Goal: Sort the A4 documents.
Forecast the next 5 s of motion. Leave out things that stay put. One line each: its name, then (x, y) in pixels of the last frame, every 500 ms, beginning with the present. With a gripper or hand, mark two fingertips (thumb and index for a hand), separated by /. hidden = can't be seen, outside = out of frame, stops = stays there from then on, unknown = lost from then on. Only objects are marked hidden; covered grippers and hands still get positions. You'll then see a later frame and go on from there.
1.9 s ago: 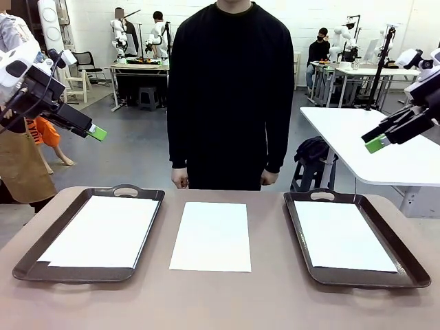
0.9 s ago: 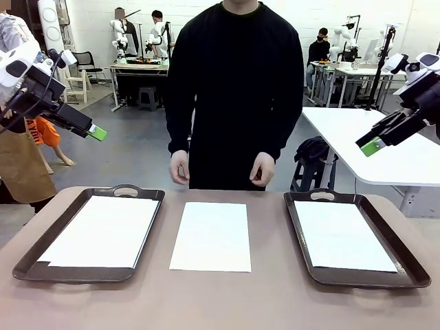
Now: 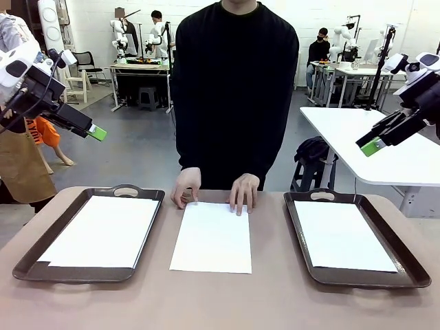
white A4 sheet: (213, 237) (213, 237) (213, 236) (217, 228) (205, 192) (203, 183) (207, 179) (208, 174) (209, 174) (204, 173) (203, 172)
hand on the left: (197, 201)/(183, 208) (199, 203)/(184, 209) (202, 206)/(187, 208) (199, 199)/(193, 196) (188, 178)/(185, 177) (185, 171)/(182, 171) (187, 165)/(184, 166) (190, 160)/(186, 161) (188, 159)/(185, 161) (180, 162)/(178, 164) (180, 161)/(177, 163)
hand on the right: (229, 202)/(232, 210) (227, 205)/(235, 212) (226, 208)/(238, 214) (238, 195)/(249, 207) (232, 175)/(239, 181) (230, 169)/(235, 173) (235, 165)/(240, 168) (238, 161)/(244, 164) (236, 160)/(242, 164) (245, 166)/(245, 169) (276, 173)/(282, 177)

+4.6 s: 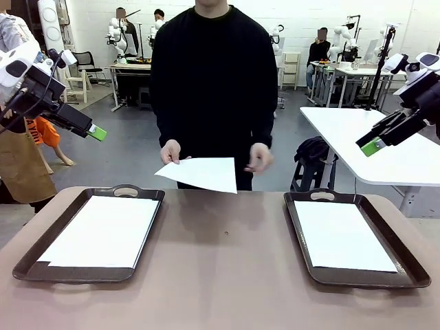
hand on the left: (178, 163)/(176, 164) (180, 161)/(178, 162) (182, 159)/(179, 160) (185, 156)/(181, 156) stops
hand on the right: (247, 167)/(245, 170) (283, 174)/(291, 179) (318, 181)/(337, 188) (325, 183)/(345, 191) (323, 184)/(344, 193) (322, 185)/(342, 194) stops
robot's right gripper: (359, 147)/(363, 154) (359, 147)/(363, 154) (359, 147)/(363, 154) (341, 159)/(345, 158) (298, 159)/(303, 139) (273, 176)/(271, 153) (256, 188)/(254, 163) (244, 179)/(245, 154) (233, 176)/(233, 155) (231, 172)/(232, 163) (231, 167)/(232, 166)

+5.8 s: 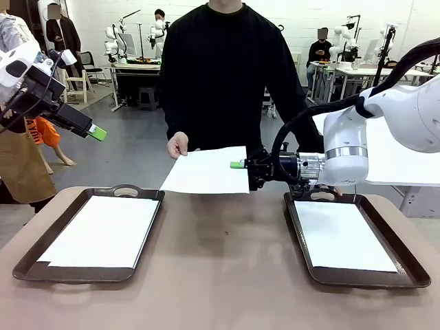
white A4 sheet: (209, 171) (211, 175) (215, 179) (226, 183) (240, 186) (274, 198) (308, 209) (328, 221) (337, 228) (341, 230) (342, 232)
hand on the left: (186, 155)/(181, 157) (184, 157)/(182, 162) (181, 165)/(181, 169) (176, 185)/(170, 187) (177, 184)/(174, 186) (180, 185)/(176, 187) stops
robot's right gripper: (231, 167)/(231, 167) (231, 167)/(231, 167) (231, 167)/(231, 167) (231, 167)/(231, 167) (262, 174)/(262, 174) (309, 184)/(309, 183) (318, 195)/(318, 195) (342, 213)/(342, 213) (351, 220)/(351, 220) (359, 221)/(359, 221) (360, 224)/(353, 219)

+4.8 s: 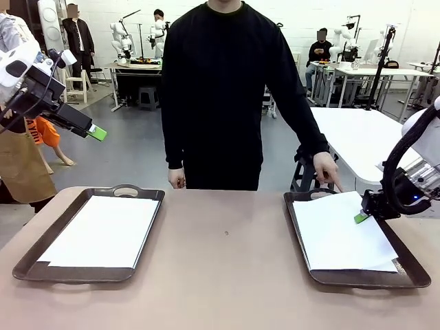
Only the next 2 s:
hand on the right: (322, 183)/(343, 192) (323, 183)/(344, 192) (324, 183)/(344, 192) (280, 173)/(289, 179) (266, 174)/(270, 179)
robot's right gripper: (359, 223)/(355, 221) (365, 223)/(355, 218) (386, 224)/(362, 215) stops

